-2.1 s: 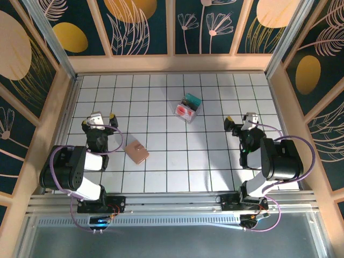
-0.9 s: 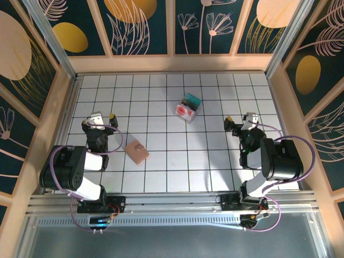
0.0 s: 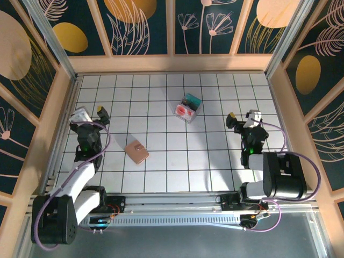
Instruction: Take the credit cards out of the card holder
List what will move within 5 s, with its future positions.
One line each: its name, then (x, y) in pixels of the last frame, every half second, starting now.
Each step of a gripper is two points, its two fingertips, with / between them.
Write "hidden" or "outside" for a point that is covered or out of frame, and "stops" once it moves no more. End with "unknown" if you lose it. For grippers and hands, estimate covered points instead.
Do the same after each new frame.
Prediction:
pink leather card holder: (137, 152) (137, 152) (137, 152) (137, 152) (137, 152) (137, 152) (137, 151) (137, 151) (139, 148) (147, 139) (162, 127)
robot's left gripper: (79, 116)/(98, 108) (91, 129)/(107, 118) (115, 144)/(130, 135) (122, 154)/(134, 146) (125, 157)/(135, 150) (129, 152)/(137, 145) (127, 154)/(137, 147) (131, 149)/(137, 145) (134, 144)/(135, 143) (141, 136)/(141, 136) (162, 122)/(162, 122)
robot's right gripper: (232, 113)/(250, 114) (232, 109)/(251, 111) (217, 107)/(235, 108) (192, 117)/(205, 117) (159, 134)/(162, 134) (150, 143)/(150, 143) (148, 146)/(148, 146) (146, 146)/(146, 146) (148, 143)/(151, 143) (161, 126)/(171, 126) (178, 117)/(187, 116)

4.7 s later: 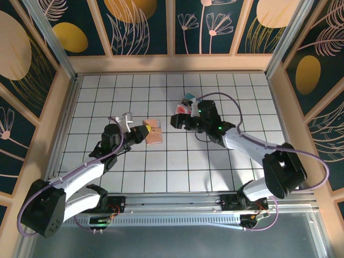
pink leather card holder: (153, 132) (168, 123) (170, 123) (171, 124) (175, 120) (174, 120) (171, 123) (170, 124) (171, 124) (166, 121) (163, 120)
robot's left gripper: (148, 127)/(149, 127) (165, 118)/(166, 118) (168, 119)/(169, 120) (167, 118)/(169, 119) (153, 117)/(162, 121) (161, 124)/(167, 128) (167, 126)/(169, 128) (167, 127)/(169, 129) (167, 130)/(168, 131) (163, 128)/(164, 129) (158, 126)/(159, 127)
robot's right gripper: (171, 120)/(181, 121) (181, 115)/(189, 112) (172, 119)/(178, 117) (172, 117)/(173, 117) (178, 113)/(179, 113) (176, 113)/(176, 113) (171, 117)/(172, 117) (171, 117)/(171, 116) (171, 117)/(172, 117) (172, 113)/(176, 113) (169, 116)/(174, 116)

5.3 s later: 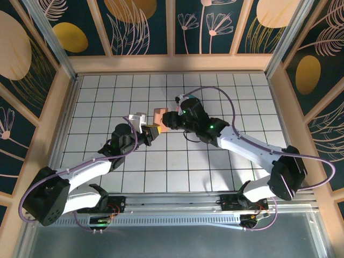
robot's right gripper: (164, 117)/(169, 117) (161, 121)/(166, 121) (161, 121)/(165, 121) (163, 120)/(164, 120) (164, 120)/(164, 120) (171, 116)/(171, 116) (177, 115)/(184, 115) (175, 119)/(184, 117) (177, 122)/(182, 118) (176, 123)/(177, 120) (175, 123)/(175, 121)

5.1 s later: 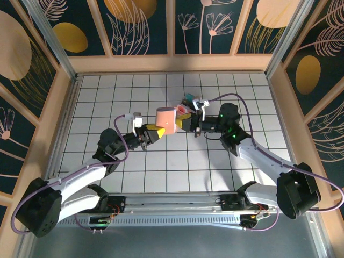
robot's left gripper: (164, 128)/(164, 129) (164, 125)/(169, 133) (161, 123)/(169, 130) (161, 120)/(171, 126) (158, 120)/(169, 124) (162, 121)/(169, 123) (165, 122)/(167, 123) (165, 123)/(168, 123) (160, 121)/(171, 124) stops

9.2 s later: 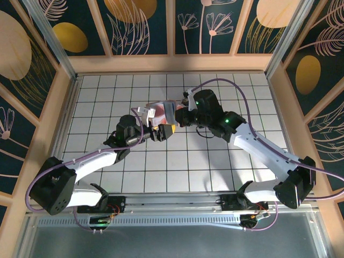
robot's left gripper: (163, 121)/(174, 126) (161, 118)/(173, 123) (163, 118)/(174, 124) (165, 119)/(174, 123) (165, 119)/(171, 122) (163, 119)/(171, 123) (164, 120)/(168, 122) stops

